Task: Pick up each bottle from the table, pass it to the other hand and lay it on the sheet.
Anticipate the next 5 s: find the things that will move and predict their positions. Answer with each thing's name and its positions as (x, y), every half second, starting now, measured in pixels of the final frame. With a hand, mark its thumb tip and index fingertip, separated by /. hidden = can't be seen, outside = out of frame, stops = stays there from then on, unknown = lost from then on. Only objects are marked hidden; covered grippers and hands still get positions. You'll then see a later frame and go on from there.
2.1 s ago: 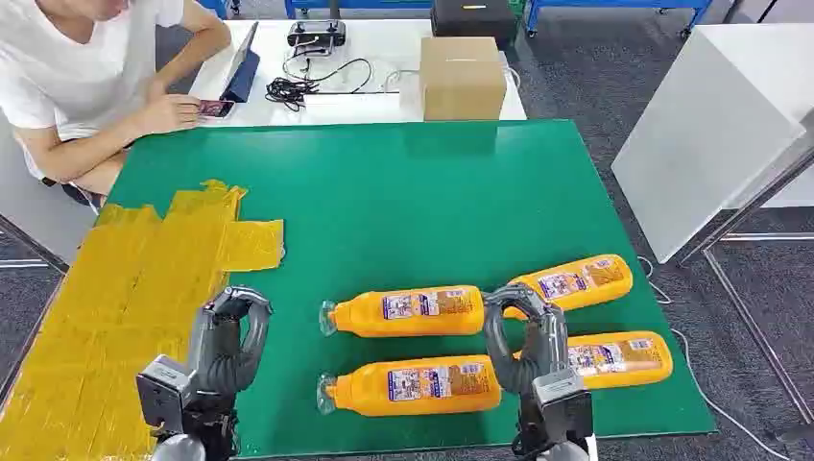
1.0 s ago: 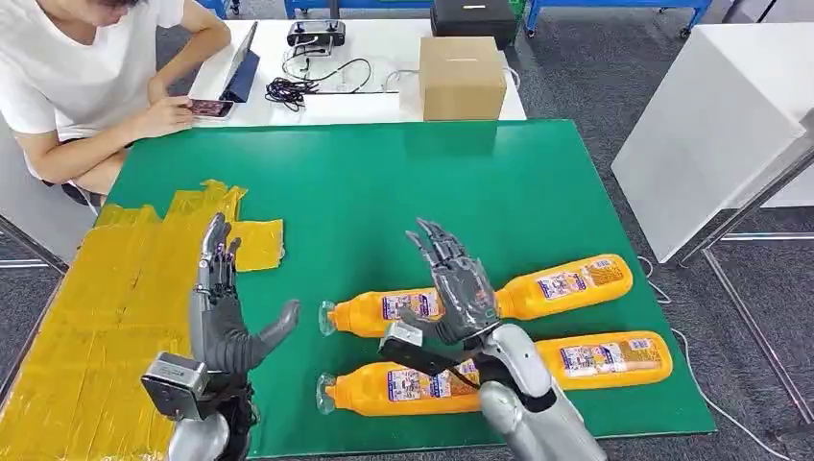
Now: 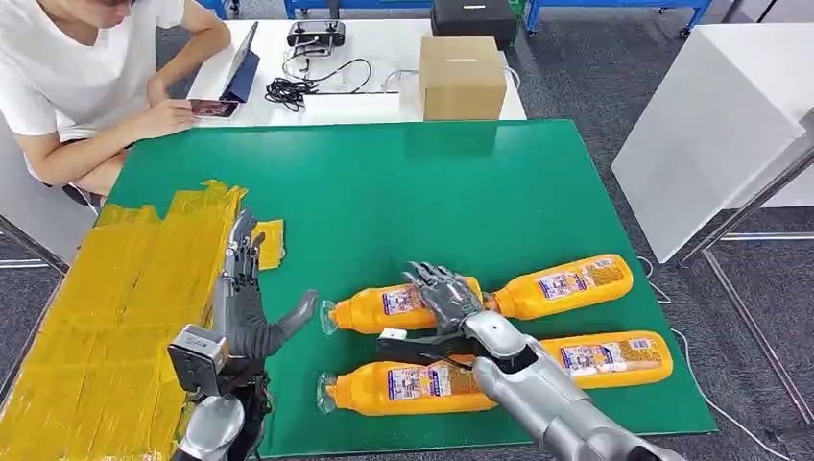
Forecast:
orange detergent bottle: (406, 306) (411, 297) (448, 270) (486, 243) (487, 238) (376, 283) (315, 315) (311, 318) (314, 323) (246, 286) (157, 271)
orange detergent bottle: (415, 386) (415, 385) (409, 386) (404, 388) (402, 388) (402, 388) (402, 388) (401, 391) (401, 402) (399, 394) (399, 390)
left robot hand: (314, 292)/(248, 210) (318, 292)/(253, 211) (334, 309)/(277, 222) (350, 327)/(302, 233) (354, 337)/(323, 242) (360, 334)/(323, 245) (347, 329)/(314, 236) (342, 327)/(317, 262) (345, 334)/(323, 273) (278, 318)/(273, 244) (209, 295)/(211, 223)
right robot hand: (410, 331)/(406, 273) (424, 323)/(416, 273) (443, 303)/(460, 260) (463, 283)/(504, 247) (457, 281)/(514, 248) (375, 331)/(399, 262) (329, 360)/(336, 293) (327, 363)/(332, 296) (326, 369)/(334, 302) (381, 381)/(434, 271) (433, 376)/(503, 265)

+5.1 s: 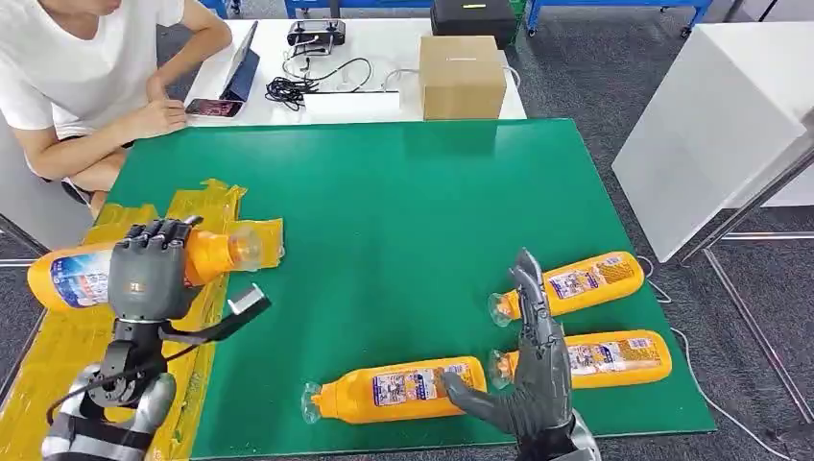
orange detergent bottle: (139, 269) (158, 290) (166, 298) (177, 289) stops
orange detergent bottle: (399, 390) (399, 392) (399, 392) (399, 392) (399, 392) (391, 385) (384, 364) (381, 351) (376, 325) (372, 296) (361, 275)
left robot hand: (195, 290)/(198, 219) (207, 295)/(207, 247) (215, 302)/(209, 252) (221, 298)/(211, 237) (256, 289)/(218, 228) (295, 288)/(230, 207) (316, 303)/(244, 204) (323, 330)/(252, 221) (333, 333)/(271, 232) (343, 329)/(294, 241) (349, 323)/(312, 245)
right robot hand: (444, 374)/(515, 265) (418, 376)/(460, 278) (415, 387)/(437, 296) (416, 404)/(422, 313) (424, 425)/(429, 347) (421, 417)/(423, 349) (410, 392)/(412, 332) (401, 381)/(411, 327) (398, 365)/(414, 311) (397, 347)/(418, 293) (388, 335)/(412, 279)
human hand on the left: (181, 101)/(187, 113) (181, 99)/(187, 112) (183, 100)/(190, 110) (186, 101)/(200, 106) (185, 101)/(200, 105) (193, 93)/(213, 81) (195, 91)/(217, 75) (198, 92)/(221, 78) (197, 94)/(219, 81) stops
human hand on the right: (164, 98)/(153, 108) (163, 97)/(151, 107) (164, 97)/(153, 107) (165, 98)/(154, 108) (163, 98)/(152, 108) (169, 117)/(158, 126) stops

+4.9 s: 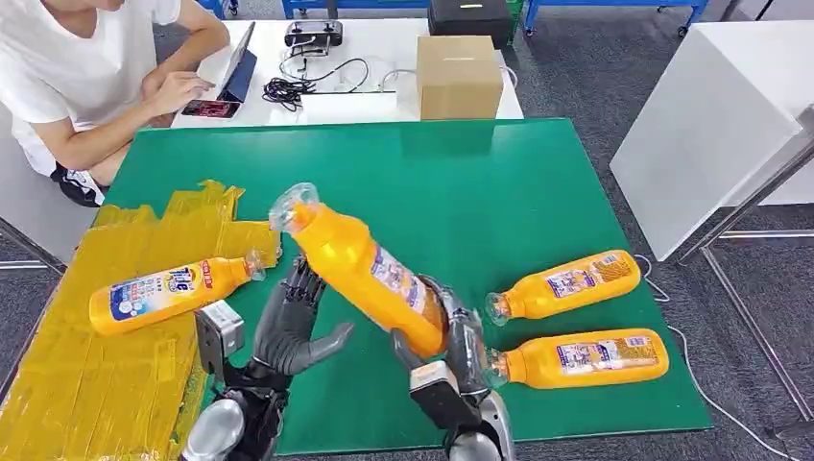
orange detergent bottle: (368, 273) (333, 284) (309, 294) (306, 296) (281, 280) (232, 255) (210, 249) (188, 243) (192, 216) (233, 157) (247, 132)
left robot hand: (351, 326)/(312, 248) (342, 313)/(312, 232) (331, 303)/(308, 233) (326, 298)/(305, 246) (306, 296)/(297, 234) (264, 288)/(270, 217) (247, 276)/(250, 211) (229, 264)/(230, 205) (228, 264)/(225, 207) (252, 280)/(242, 222) (258, 275)/(231, 208)
right robot hand: (396, 332)/(421, 278) (357, 345)/(378, 286) (331, 355)/(348, 294) (327, 358)/(344, 297) (346, 352)/(372, 280) (375, 339)/(418, 249) (388, 328)/(438, 239) (401, 316)/(457, 228) (408, 308)/(467, 221) (406, 305)/(465, 219) (455, 294)/(497, 217)
human hand on the left: (195, 96)/(215, 84) (196, 97)/(217, 86) (196, 96)/(216, 85) (194, 90)/(214, 79) (193, 85)/(213, 72) (188, 79)/(203, 66) (183, 75)/(195, 64) (178, 71)/(188, 61) (163, 78)/(171, 73) (132, 101)/(140, 107) (161, 106)/(172, 116)
human hand on the right: (169, 120)/(158, 127) (169, 120)/(158, 127) (169, 120)/(158, 127) (169, 120)/(158, 126) (169, 119)/(157, 126) (164, 113)/(153, 122) (156, 102)/(146, 112) (148, 91)/(138, 102) (139, 91)/(130, 104) (130, 109)/(120, 126) (134, 112)/(125, 128)

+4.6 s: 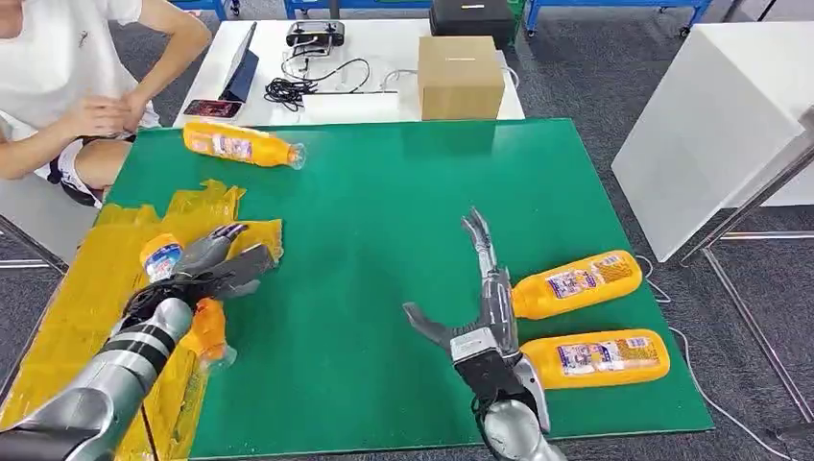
orange detergent bottle: (186, 299) (189, 298) (192, 297) (195, 297) (195, 297) (173, 235) (166, 127) (206, 104) stops
orange detergent bottle: (242, 145) (248, 129) (255, 113) (261, 101) stops
orange detergent bottle: (568, 285) (569, 285) (570, 285) (571, 285) (571, 285) (569, 285) (561, 288) (553, 290) (548, 285) (536, 267) (518, 238)
left robot hand: (257, 283)/(246, 225) (258, 274)/(228, 204) (260, 265)/(210, 183) (262, 258)/(198, 166) (271, 259)/(209, 166) (279, 260)/(219, 164) (286, 259)/(227, 162) (292, 258)/(234, 164) (297, 265)/(240, 172) (298, 275)/(243, 182) (307, 282)/(254, 189)
right robot hand: (406, 304)/(464, 219) (468, 292)/(505, 216) (530, 279)/(545, 214) (584, 271)/(581, 215) (602, 284)/(601, 233) (603, 297)/(600, 250) (576, 310)/(570, 256) (557, 314)/(551, 256) (554, 312)/(549, 262) (547, 301)/(546, 246) (518, 276)/(538, 227)
human hand on the left: (126, 106)/(134, 113) (170, 107)/(182, 117) (214, 108)/(230, 120) (241, 124)/(257, 141) (198, 202)/(199, 234) (156, 210)/(167, 242) (161, 143)/(194, 157) (193, 109)/(213, 112) (173, 77)/(188, 74) (173, 78)/(187, 79) (168, 73)/(181, 78)
human hand on the right: (128, 112)/(118, 130) (136, 112)/(127, 128) (143, 111)/(136, 126) (149, 111)/(143, 125) (151, 115)/(144, 126) (153, 115)/(146, 126) (154, 114)/(148, 127) (157, 118)/(148, 129) (159, 121)/(146, 130) (157, 120)/(145, 128) (155, 116)/(144, 125)

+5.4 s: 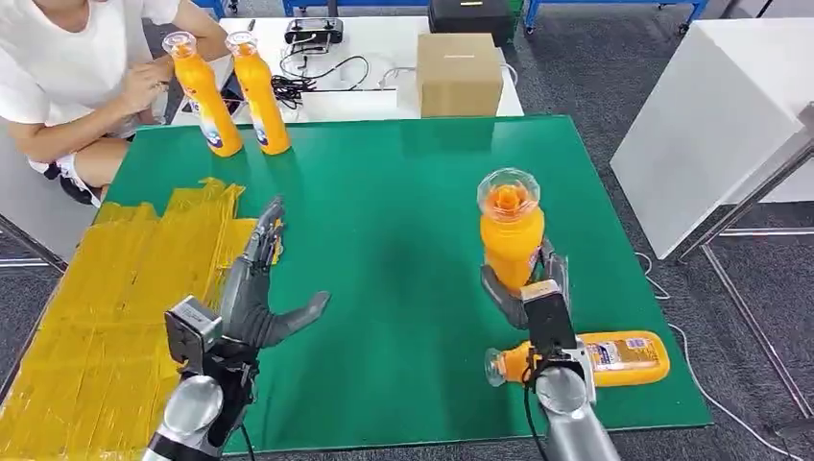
orange detergent bottle: (513, 237) (436, 243) (363, 256) (327, 264) (310, 267) (308, 268) (298, 263) (263, 248) (205, 242) (197, 266) (206, 271)
left robot hand: (327, 294)/(280, 197) (358, 303)/(324, 196) (369, 304)/(341, 195) (363, 302)/(335, 193) (356, 301)/(327, 192) (354, 300)/(328, 211) (343, 287)/(322, 232) (303, 265)/(284, 218) (229, 268)/(232, 211) (228, 283)/(225, 234) (233, 286)/(231, 234)
right robot hand: (485, 267)/(539, 242) (402, 280)/(461, 247) (358, 301)/(393, 239) (342, 306)/(357, 239) (332, 307)/(337, 241) (329, 311)/(336, 244) (327, 323)/(345, 246) (336, 331)/(375, 237) (400, 310)/(471, 214) (437, 305)/(522, 214) (443, 309)/(521, 220)
human hand on the left: (163, 65)/(177, 69) (129, 133)/(132, 148) (114, 163)/(110, 189) (64, 86)/(51, 91) (39, 20)/(20, 9) (54, 13)/(33, 3) (54, 12)/(28, 3) (55, 12)/(27, 4) (57, 12)/(30, 4) (68, 12)/(43, 3) (80, 12)/(66, 3)

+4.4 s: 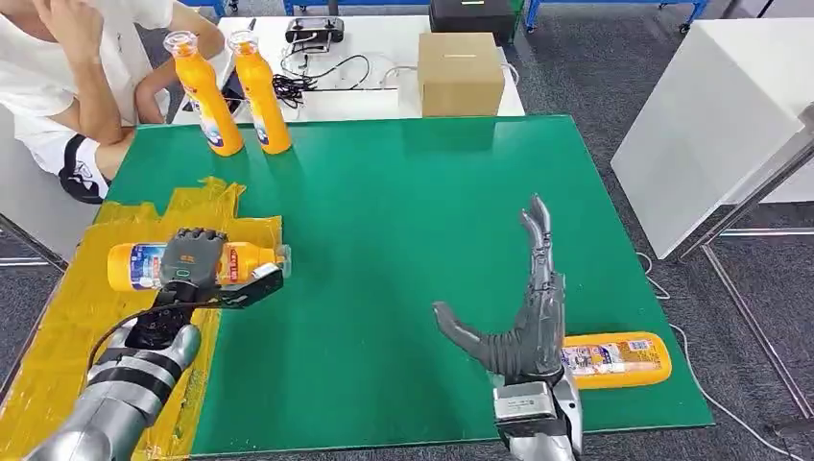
orange detergent bottle: (195, 265) (204, 270) (214, 275) (217, 276) (219, 276) (215, 280) (207, 288) (173, 280) (80, 203) (153, 111) (154, 107)
orange detergent bottle: (584, 362) (584, 362) (584, 362) (584, 362) (584, 362) (583, 360) (581, 357) (577, 351) (567, 338) (553, 323) (530, 278)
left robot hand: (226, 283)/(224, 234) (232, 286)/(230, 234) (238, 289)/(235, 233) (240, 280)/(212, 215) (233, 270)/(168, 199) (239, 273)/(166, 199) (252, 277)/(183, 202) (263, 280)/(198, 205) (267, 278)/(205, 205) (272, 276)/(212, 202) (311, 297)/(271, 211)
right robot hand: (436, 304)/(523, 213) (442, 308)/(521, 219) (448, 312)/(519, 225) (475, 353)/(506, 268) (546, 406)/(539, 324) (588, 413)/(577, 331) (591, 394)/(587, 319) (593, 377)/(592, 307) (587, 364)/(583, 299) (576, 354)/(571, 297) (528, 311)/(550, 272)
human hand on the left: (66, 11)/(38, 3) (78, 12)/(61, 3) (89, 13)/(84, 4) (133, 31)/(149, 25) (172, 60)/(189, 60) (170, 97)/(182, 106) (167, 188)/(167, 216) (144, 247)/(134, 286) (72, 181)/(71, 206) (140, 125)/(169, 140) (120, 71)/(143, 77)

